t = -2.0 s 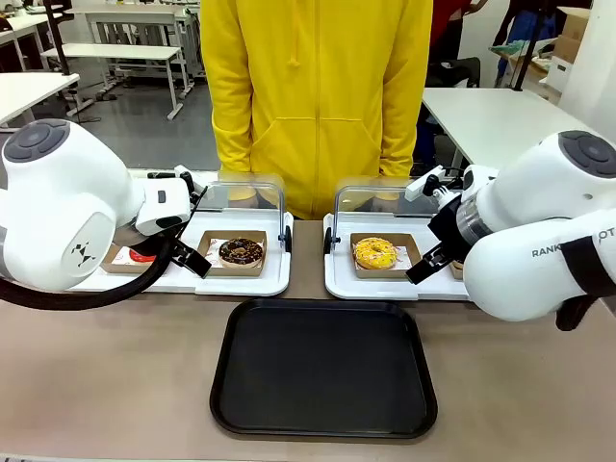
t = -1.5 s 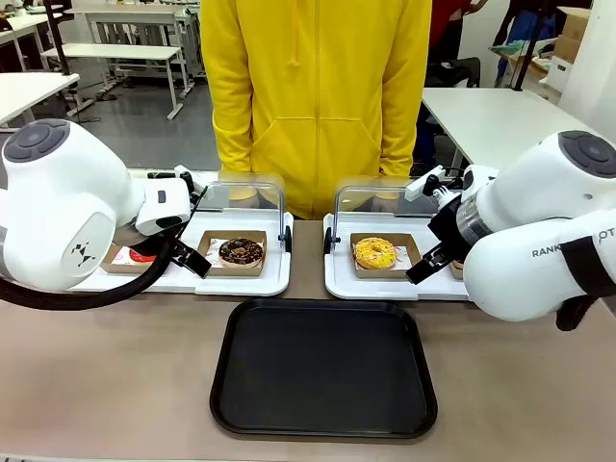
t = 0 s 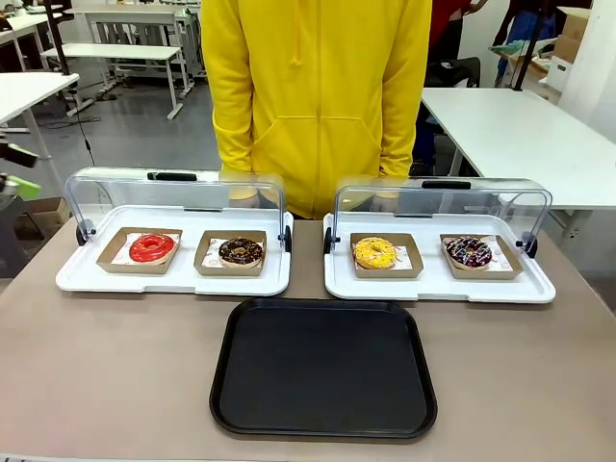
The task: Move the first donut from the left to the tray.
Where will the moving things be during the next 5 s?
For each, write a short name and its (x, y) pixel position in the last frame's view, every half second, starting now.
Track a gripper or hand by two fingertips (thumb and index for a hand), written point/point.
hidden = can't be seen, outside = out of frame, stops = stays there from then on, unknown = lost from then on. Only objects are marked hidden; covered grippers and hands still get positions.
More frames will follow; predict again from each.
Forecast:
robot's left gripper: (35, 194)/(34, 164) outside outside stops

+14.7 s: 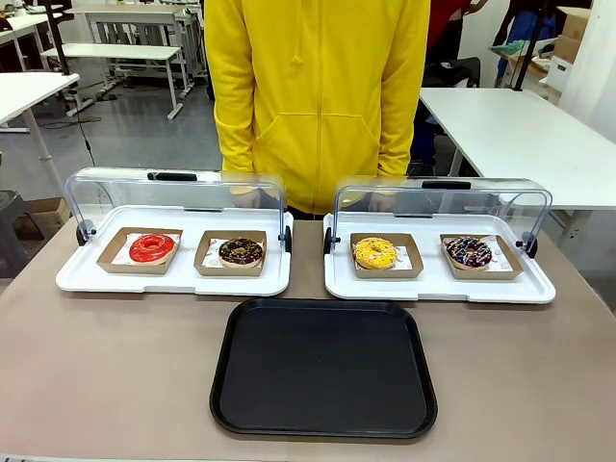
human hand on the left: (257, 210)/(249, 219) (236, 203)/(228, 214) (144, 132)/(138, 157) (136, 145)/(128, 169) (131, 149)/(124, 173) stops
human hand on the right: (372, 212)/(378, 222) (371, 212)/(377, 222) (364, 213)/(371, 224) (350, 212)/(357, 223) (343, 210)/(350, 221) (353, 213)/(360, 223) (364, 214)/(371, 224) stops
robot's left gripper: outside outside outside outside outside outside (48, 238)/(63, 204) (93, 267)/(110, 233) (104, 278)/(120, 246) (105, 277)/(122, 246) (103, 272)/(120, 242)

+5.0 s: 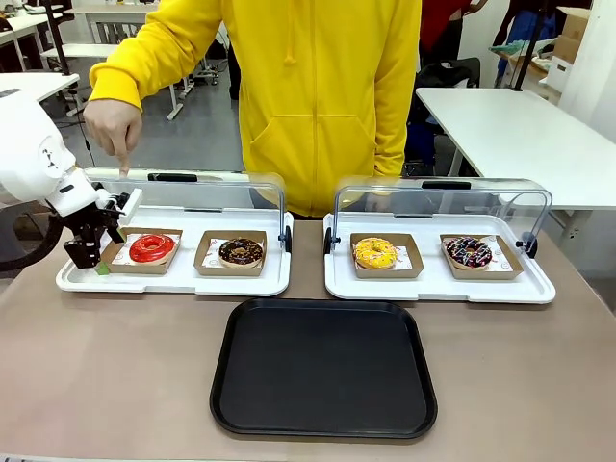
red glazed donut in cardboard box: (142, 250) (142, 250) (142, 250) (144, 250) (145, 249) (147, 246) (153, 232) (159, 218) (187, 213) (231, 237) (268, 257)
human hand on the left: (131, 149)/(125, 173) (133, 148)/(125, 173) (135, 146)/(125, 173) (138, 147)/(128, 170) (142, 148)/(131, 168) (154, 155)/(144, 171) (204, 183)/(194, 195) (253, 211)/(244, 220) (249, 210)/(242, 219) (252, 210)/(244, 219) (254, 210)/(247, 219)
robot's left gripper: (103, 272)/(120, 242) (106, 275)/(123, 246) (110, 279)/(124, 256) (113, 274)/(121, 260) (115, 271)/(117, 268) (115, 269)/(115, 269) (116, 264)/(116, 264) (128, 237)/(128, 237) (157, 235)/(157, 235) (199, 262)/(199, 261) (210, 282)/(210, 282)

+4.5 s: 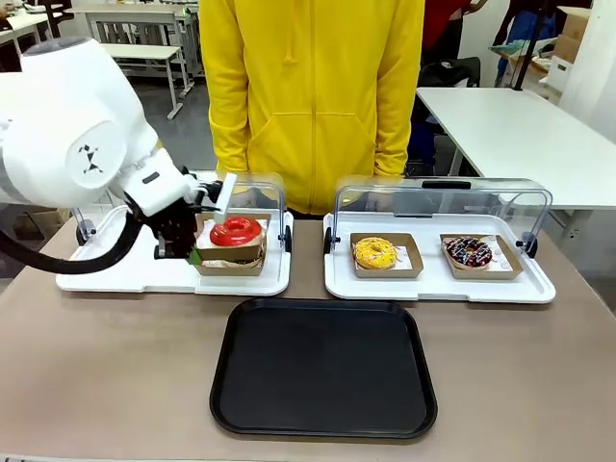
red glazed donut in cardboard box: (231, 237) (268, 257) (306, 278) (337, 305) (337, 326) (332, 341) (329, 355) (326, 360) stops
robot's left gripper: (199, 262)/(199, 261) (210, 282)/(210, 282) (240, 289)/(240, 288) (299, 334)/(299, 333) (299, 359)/(300, 357) (297, 374)/(297, 373) (298, 391)/(299, 390) (298, 412)/(301, 386) (301, 402)/(303, 372) (285, 385)/(291, 328) (283, 387)/(290, 329)

